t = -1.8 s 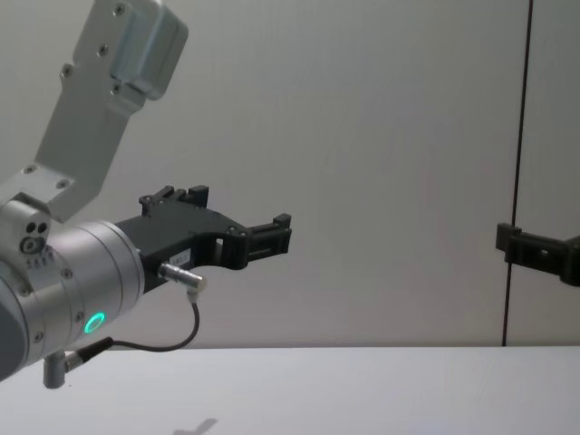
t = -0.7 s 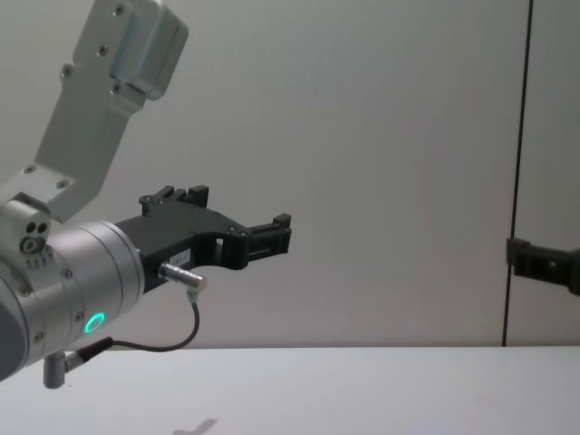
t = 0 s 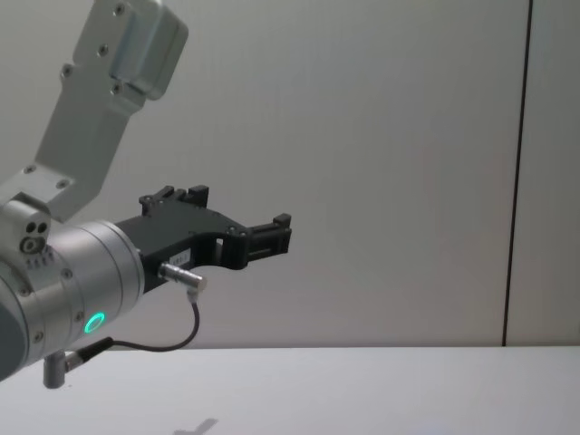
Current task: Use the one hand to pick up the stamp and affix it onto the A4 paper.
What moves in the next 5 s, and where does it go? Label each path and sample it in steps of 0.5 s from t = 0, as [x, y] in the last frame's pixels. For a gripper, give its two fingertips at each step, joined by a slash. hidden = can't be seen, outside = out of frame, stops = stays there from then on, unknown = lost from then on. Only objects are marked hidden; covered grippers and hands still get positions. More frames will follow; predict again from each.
wooden stamp: hidden hidden hidden hidden hidden hidden hidden hidden [559, 335] [488, 359] [455, 402]
right gripper: outside outside outside outside outside outside outside outside [548, 325]/[566, 318] [475, 349]/[501, 339] [441, 395]/[466, 383]

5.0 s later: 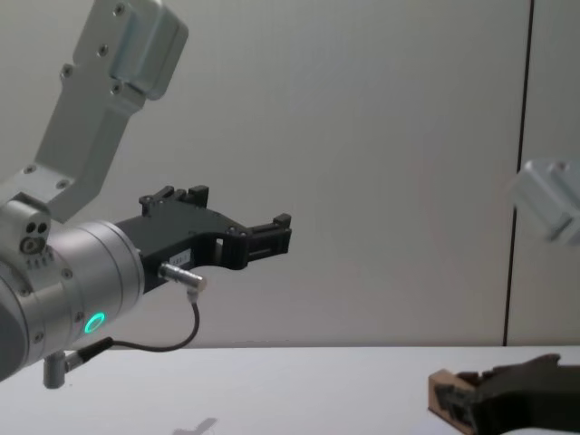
wooden stamp: [455, 402] [414, 425] [391, 433] [387, 433] [377, 421] [393, 344] [476, 326] [550, 348] hidden hidden hidden
right gripper: [441, 395]/[466, 383] [403, 421]/[426, 410] [380, 433]/[403, 428] [376, 433]/[399, 430] [367, 415]/[391, 405] [381, 336]/[406, 327] [463, 316]/[489, 308] [536, 338]/[564, 330] outside outside outside

